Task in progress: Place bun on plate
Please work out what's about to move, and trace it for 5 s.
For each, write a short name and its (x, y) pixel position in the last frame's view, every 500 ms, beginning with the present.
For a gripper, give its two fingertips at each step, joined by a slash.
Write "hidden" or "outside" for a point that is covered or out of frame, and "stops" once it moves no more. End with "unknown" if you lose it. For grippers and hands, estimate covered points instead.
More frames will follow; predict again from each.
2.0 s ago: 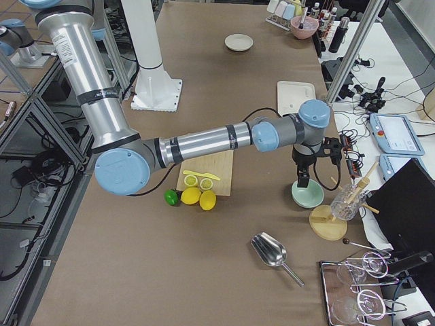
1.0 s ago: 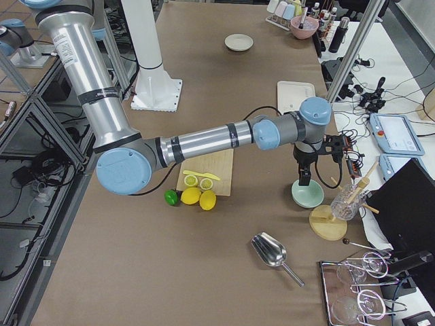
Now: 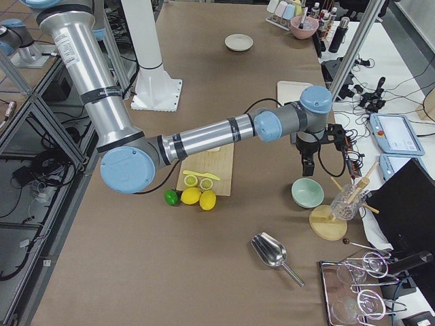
cream round plate: (239, 42) (239, 42) (239, 42) (239, 42) (239, 42) (239, 42) (239, 42) (241, 44) (245, 46) (255, 49) (263, 56)
robot's left gripper: outside outside (267, 14)/(265, 17) (257, 23)/(255, 26) (251, 32)/(248, 35) (249, 35)/(246, 38) (248, 38)/(246, 40) (246, 40)/(246, 40) (250, 40)/(250, 40) (263, 43)/(263, 43) (267, 53)/(267, 53)
robot's right gripper: (303, 155)/(306, 175) (302, 154)/(305, 175) (299, 154)/(302, 175) (299, 153)/(302, 173) (299, 152)/(303, 172) (298, 152)/(302, 172) (298, 153)/(301, 172) (299, 152)/(303, 171) (298, 151)/(302, 170) (297, 150)/(301, 169) (294, 147)/(298, 165)

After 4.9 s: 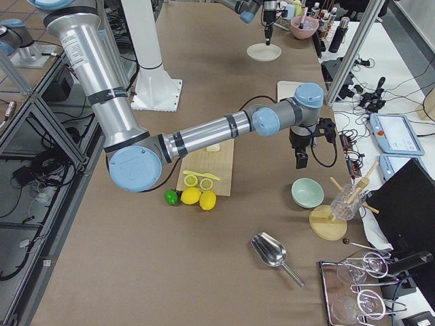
cream round plate: (264, 52) (259, 68) (254, 77) (248, 87) (242, 96) stops
pale bun: (213, 146) (213, 146) (213, 146) (213, 146) (213, 146) (213, 146) (213, 146) (213, 146) (213, 146) (215, 144) (221, 137)
robot's left gripper: (268, 49)/(267, 49) (261, 65)/(261, 65) (248, 79)/(248, 79) (245, 81)/(244, 82) (257, 65)/(254, 69) (274, 47)/(272, 50) (283, 37)/(282, 42) (283, 36)/(282, 40) stops
robot's right gripper: (294, 148)/(298, 167) (293, 144)/(297, 163) (292, 142)/(297, 160) (293, 137)/(298, 155) (286, 129)/(293, 147) (266, 131)/(271, 149) (237, 131)/(239, 147) (222, 134)/(223, 148) (218, 139)/(219, 153) (215, 141)/(216, 154) (213, 144)/(214, 150)

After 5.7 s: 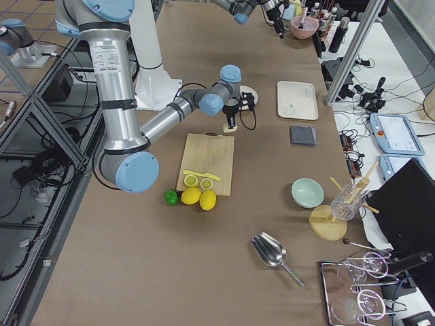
pale bun: (230, 128) (249, 102) (253, 94) (249, 95) (244, 98) (242, 95) (240, 92) stops
robot's left gripper: (283, 35)/(282, 40) (282, 37)/(280, 41) (283, 37)/(281, 41) (284, 36)/(282, 40) (284, 35)/(282, 38) (283, 34)/(281, 38) (285, 26)/(284, 31) (288, 7)/(288, 12) outside outside outside
robot's right gripper: (232, 125)/(232, 127) (251, 101)/(251, 102) (255, 92)/(255, 93) (247, 88)/(248, 89) (242, 82)/(246, 90) (241, 77)/(246, 89) (261, 81)/(266, 94) (288, 103)/(293, 118) (303, 125)/(309, 141) (306, 151)/(311, 170) (293, 169)/(297, 191)

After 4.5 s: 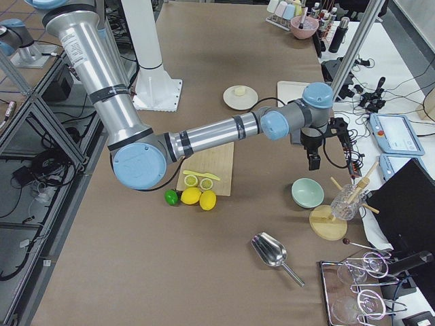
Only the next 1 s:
robot's right gripper: (307, 149)/(312, 168) (294, 168)/(298, 190) (287, 177)/(291, 199)

